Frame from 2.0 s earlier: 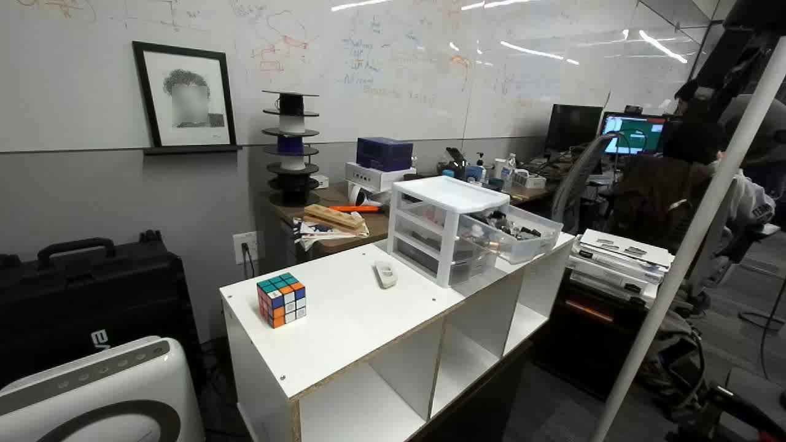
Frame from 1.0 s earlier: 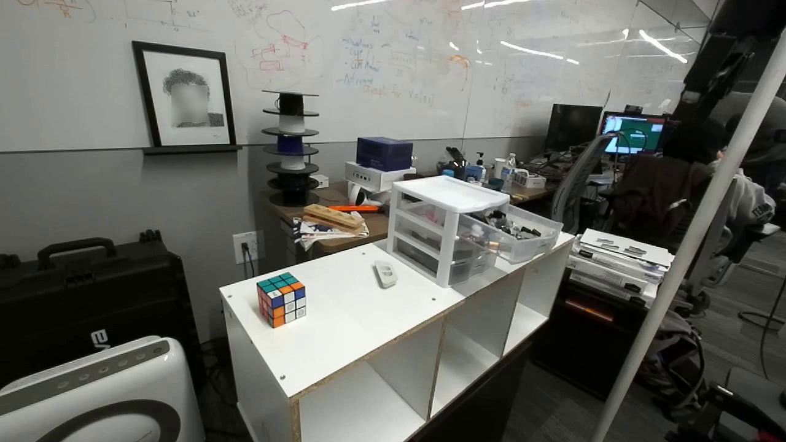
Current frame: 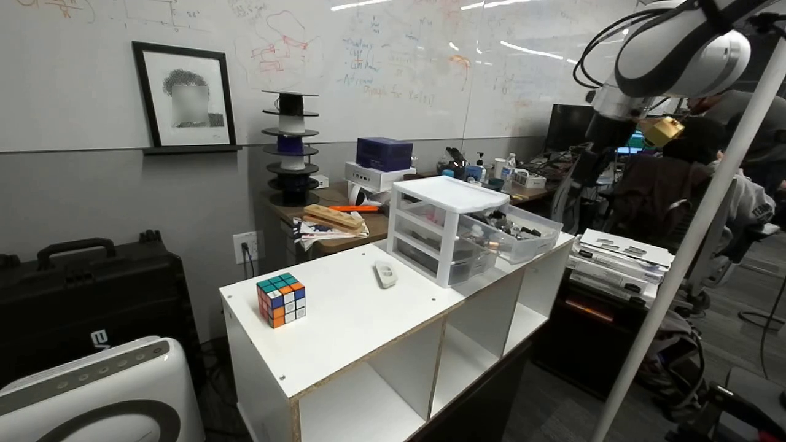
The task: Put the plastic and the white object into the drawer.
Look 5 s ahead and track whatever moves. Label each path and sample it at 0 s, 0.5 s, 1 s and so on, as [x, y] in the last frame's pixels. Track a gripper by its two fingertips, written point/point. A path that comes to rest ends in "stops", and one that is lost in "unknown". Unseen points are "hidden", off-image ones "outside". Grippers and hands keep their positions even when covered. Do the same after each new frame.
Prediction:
clear plastic bag with green parts: hidden hidden hidden hidden hidden hidden hidden hidden [563, 191] [548, 182] [547, 198]
gripper: [587, 188]/[573, 198] [572, 212]/[561, 219] [548, 210]/[536, 216] [528, 221]/[517, 227] [537, 231]/[527, 237] [531, 241]/[526, 245] [529, 245]/[528, 246] [550, 230]/[549, 231] [564, 188]/[563, 189] [542, 179]/[541, 180] [546, 201]/[546, 202]

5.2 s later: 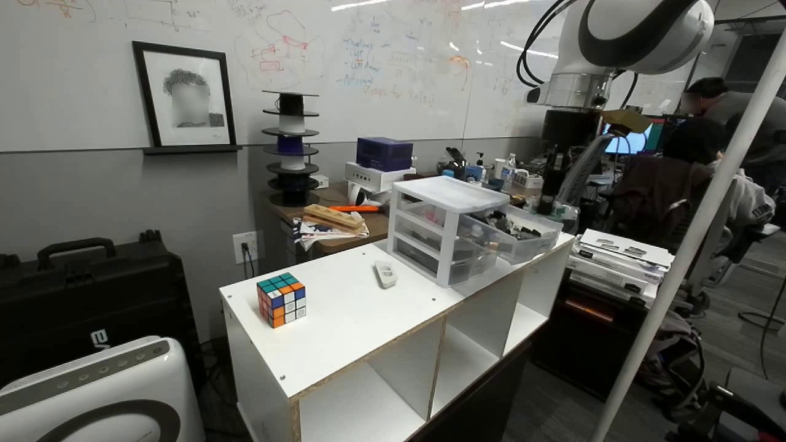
clear plastic bag with green parts: [549, 209] [523, 217] [520, 227] stops
gripper: [544, 213]/[543, 214] [515, 216]/[514, 217] [516, 228]/[515, 231] [541, 202]/[539, 216] [542, 153]/[537, 170] [530, 186]/[516, 207] [482, 203]/[453, 219] [466, 223]/[428, 236] [462, 223]/[422, 235] [462, 223]/[423, 235] [455, 228]/[415, 239]

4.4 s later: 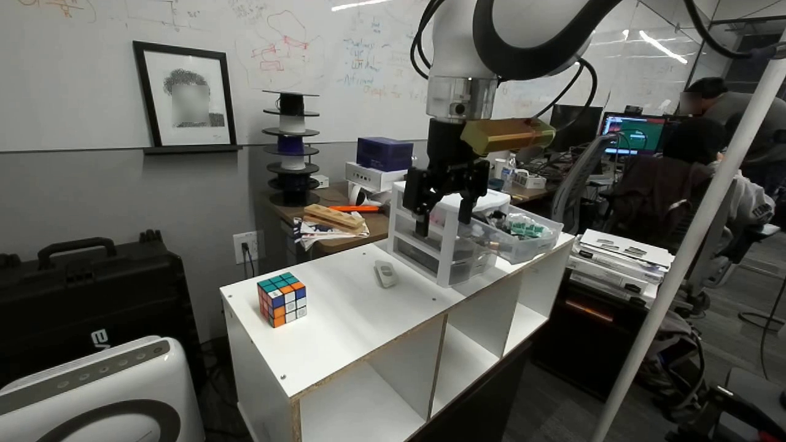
small white remote-like object: [386, 274] [386, 274] [386, 274] [386, 274] [386, 274] [386, 274] [386, 271] [387, 261] [404, 231] [421, 201] [443, 177]
gripper: [462, 223]/[422, 235] [459, 227]/[420, 239] [439, 240]/[398, 247] [419, 250]/[378, 251] [408, 259]/[368, 260] [405, 275]/[369, 278] [396, 279]/[379, 280] [394, 268]/[377, 270] [384, 242]/[366, 244] [409, 214]/[391, 216] [452, 179]/[435, 181]

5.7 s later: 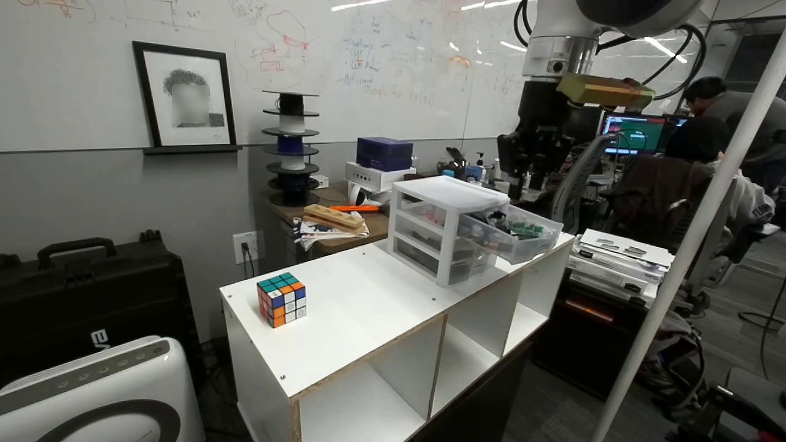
small white remote-like object: [522, 192] [536, 205] [519, 213] [501, 221] [501, 223] [501, 223] [501, 223] [501, 223] [501, 223] [499, 223] [489, 219]
clear plastic drawer: [510, 232] [510, 232] [510, 232] [510, 232] [510, 232] [510, 232] [510, 232] [510, 232] [510, 232] [506, 231] [491, 225]
gripper: [531, 198]/[514, 199] [549, 213]/[532, 215] [521, 226]/[505, 226] [511, 223]/[487, 223] [519, 202]/[485, 201] [538, 192]/[504, 190] [571, 200]/[538, 201] [604, 225]/[572, 230] [610, 254]/[579, 266] [572, 261]/[552, 268] [543, 253]/[539, 254]

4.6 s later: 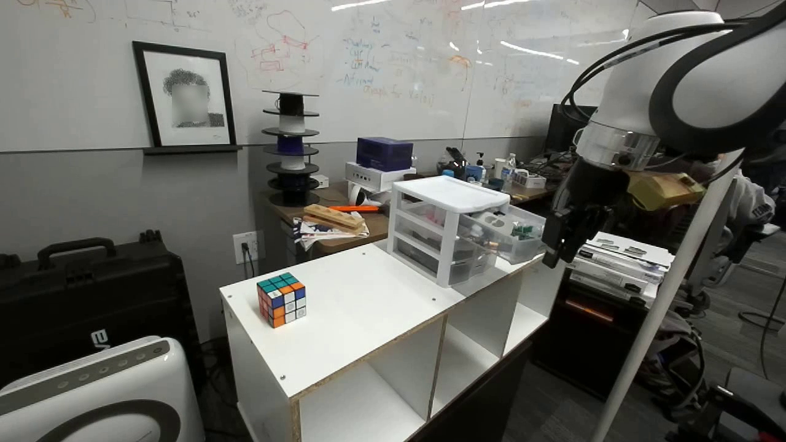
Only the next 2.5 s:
clear plastic drawer: [505, 231] [488, 224] [463, 213] [457, 210] stops
gripper: [565, 260]/[548, 266] [538, 250]/[533, 252] [503, 231]/[498, 232] [496, 230]/[491, 230] [507, 228]/[502, 229] [545, 217]/[541, 218]

